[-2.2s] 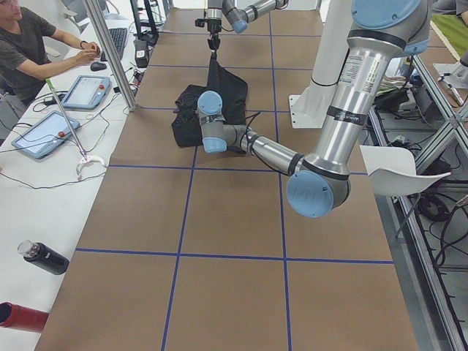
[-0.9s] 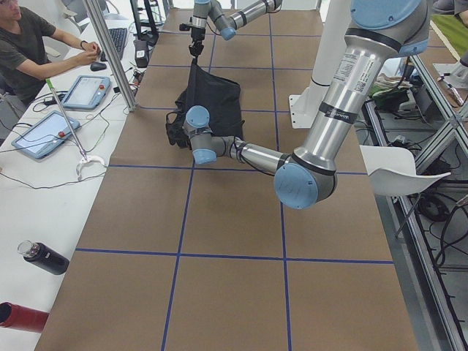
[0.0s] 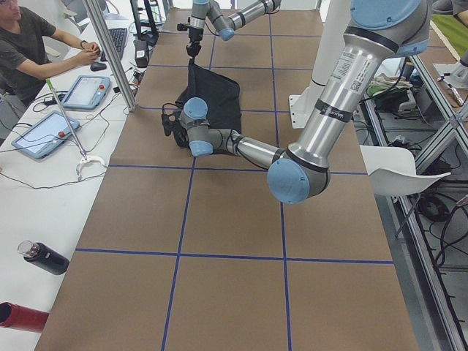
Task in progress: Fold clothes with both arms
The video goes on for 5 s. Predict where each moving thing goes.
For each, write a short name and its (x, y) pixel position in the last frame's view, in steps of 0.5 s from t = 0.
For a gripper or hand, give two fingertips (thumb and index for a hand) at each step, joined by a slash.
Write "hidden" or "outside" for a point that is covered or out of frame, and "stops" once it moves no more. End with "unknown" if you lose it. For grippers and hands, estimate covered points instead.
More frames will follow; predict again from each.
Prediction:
black garment: (209, 110) (209, 114) (209, 117) (209, 119) (209, 119) (209, 119) (209, 119) (210, 119) (224, 115) (239, 110) (250, 107)
bystander's hand: outside outside (453, 50)/(459, 53) outside outside outside outside outside outside outside (444, 31)/(439, 37)
robot's left gripper: (181, 133)/(181, 132) (180, 139)/(178, 125) (181, 134)/(178, 116) (184, 126)/(181, 106) (187, 116)/(184, 97) (187, 117)/(184, 98) (187, 120)/(184, 101) (187, 121)/(184, 102) (188, 124)/(184, 105) (189, 129)/(185, 110) (193, 132)/(189, 113)
robot's right gripper: (193, 63)/(194, 63) (192, 64)/(197, 63) (207, 71)/(214, 69) (226, 80)/(232, 77) (234, 83)/(240, 79) (236, 85)/(242, 81) (239, 86)/(242, 84) (242, 84)/(242, 84) (255, 77)/(255, 77) (288, 75)/(288, 75) (302, 76)/(302, 76)

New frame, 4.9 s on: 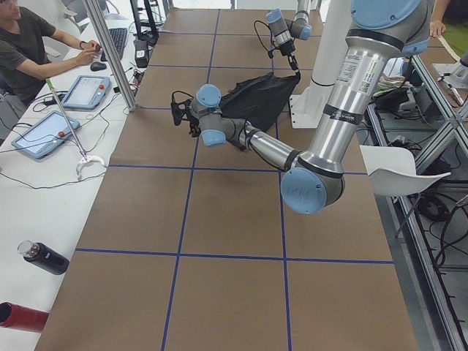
black garment: (250, 107) (251, 107) (251, 107) (251, 107) (251, 107) (251, 107) (251, 107) (251, 107) (250, 107) (243, 108) (233, 110)
robot's left gripper: (192, 132)/(188, 113) (208, 132)/(204, 114) (232, 139)/(227, 121) (241, 147)/(236, 130) (243, 150)/(237, 134) (245, 150)/(240, 135) (245, 148)/(241, 137) (244, 145)/(242, 141) (242, 143)/(242, 143) (223, 142)/(223, 142) (193, 130)/(193, 130)
robot's right gripper: (300, 76)/(300, 76) (291, 75)/(293, 73) (263, 62)/(267, 62) (252, 58)/(257, 59) (251, 58)/(256, 59) (250, 58)/(255, 58) (250, 57)/(255, 58) (250, 57)/(255, 58) (249, 56)/(254, 57) (247, 56)/(252, 57) (244, 55)/(250, 56)

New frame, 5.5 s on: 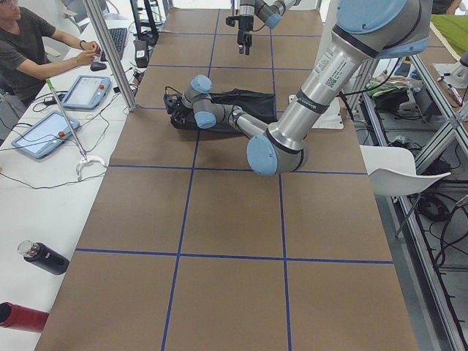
robot's left gripper: (176, 120)/(176, 120) (166, 117)/(166, 117) (165, 122)/(162, 109) (167, 126)/(164, 108) (178, 138)/(178, 120) (188, 143)/(189, 124) stops
robot's right gripper: (243, 54)/(249, 55) (242, 53)/(248, 54) (240, 54)/(245, 55) (238, 62)/(241, 61) (241, 76)/(242, 71) (248, 94)/(248, 86) (252, 100)/(250, 91) (253, 101)/(251, 91) (255, 102)/(252, 92) (259, 103)/(256, 93) (261, 103)/(258, 93)

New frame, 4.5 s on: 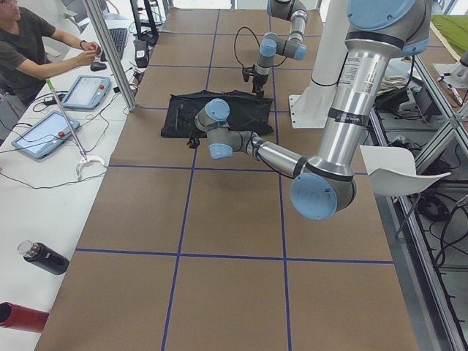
robot's right gripper: (258, 103)/(255, 93) (261, 103)/(258, 93) (262, 103)/(259, 93) (263, 103)/(260, 93) (263, 98)/(260, 88) (263, 97)/(260, 86) (264, 99)/(261, 88) (268, 101)/(264, 90) (267, 100)/(264, 89) (263, 96)/(259, 86) (259, 89)/(256, 78)

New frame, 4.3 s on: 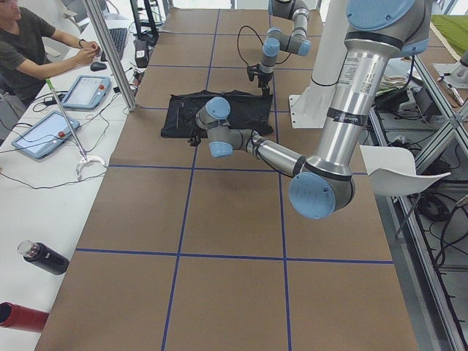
robot's right gripper: (265, 98)/(261, 87) (260, 91)/(257, 81) (257, 88)/(254, 77) (251, 92)/(248, 81) (245, 98)/(242, 87) (245, 99)/(242, 88) (244, 98)/(241, 88) (241, 95)/(238, 85) (237, 91)/(235, 81) (239, 93)/(236, 82) (243, 96)/(240, 86)

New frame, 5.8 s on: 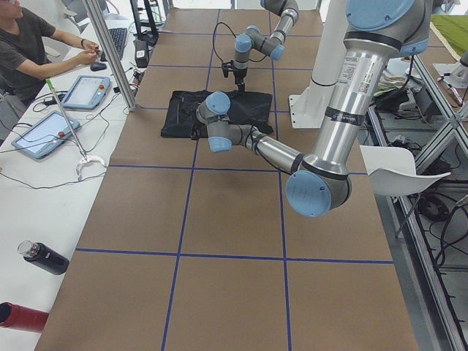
robot's left gripper: (191, 134)/(192, 115) (191, 134)/(192, 116) (191, 135)/(192, 116) (191, 137)/(192, 118) (191, 137)/(192, 118) (192, 136)/(192, 118) (192, 136)/(193, 117) (192, 136)/(193, 117) (193, 135)/(193, 116) (194, 125)/(195, 106) (208, 118)/(208, 99)
robot's right gripper: (242, 94)/(238, 84) (238, 91)/(236, 80) (233, 87)/(231, 77) (225, 93)/(223, 83) (223, 97)/(221, 87) (224, 98)/(222, 87) (223, 96)/(221, 85) (221, 90)/(219, 80) (217, 83)/(215, 73) (215, 81)/(214, 73) (223, 74)/(222, 67)

